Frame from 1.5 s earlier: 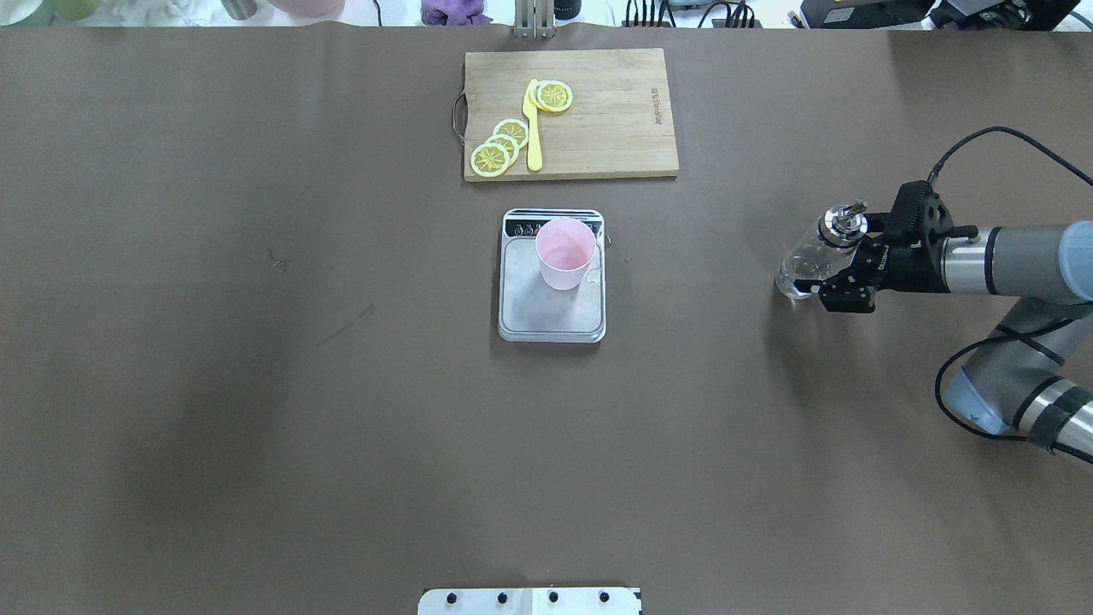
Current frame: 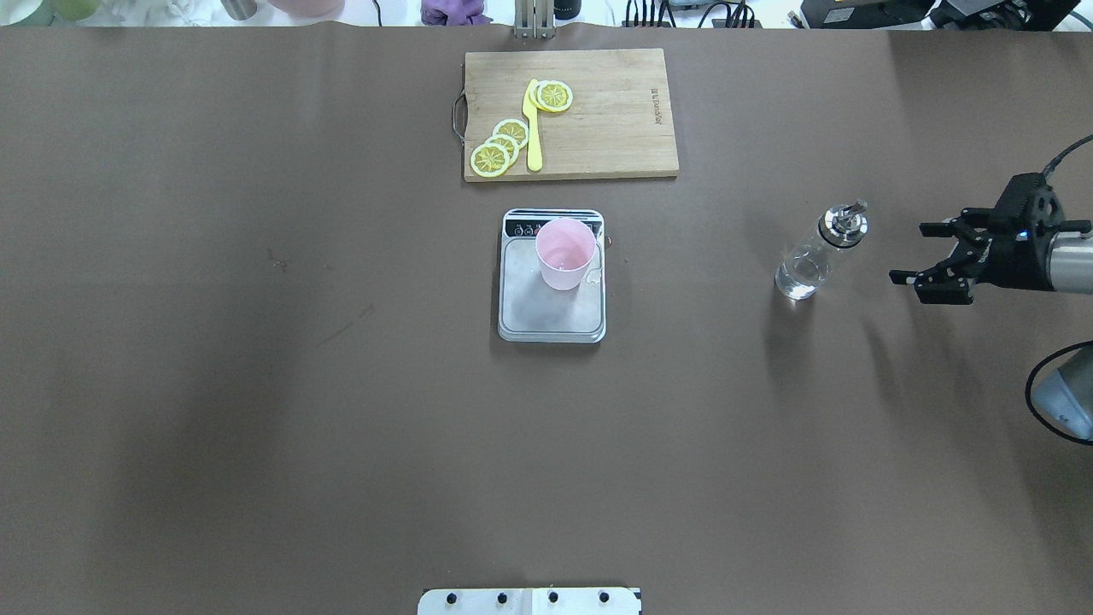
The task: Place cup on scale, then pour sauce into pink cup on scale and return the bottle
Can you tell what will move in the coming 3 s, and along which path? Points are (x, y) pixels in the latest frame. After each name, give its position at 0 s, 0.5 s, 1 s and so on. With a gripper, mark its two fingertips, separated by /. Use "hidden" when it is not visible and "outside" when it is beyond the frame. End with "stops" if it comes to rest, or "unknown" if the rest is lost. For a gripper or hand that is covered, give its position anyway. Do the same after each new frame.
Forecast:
robot's right gripper: (891, 274)/(920, 230) (976, 241)/(1020, 212) (1084, 213)/outside outside outside outside outside

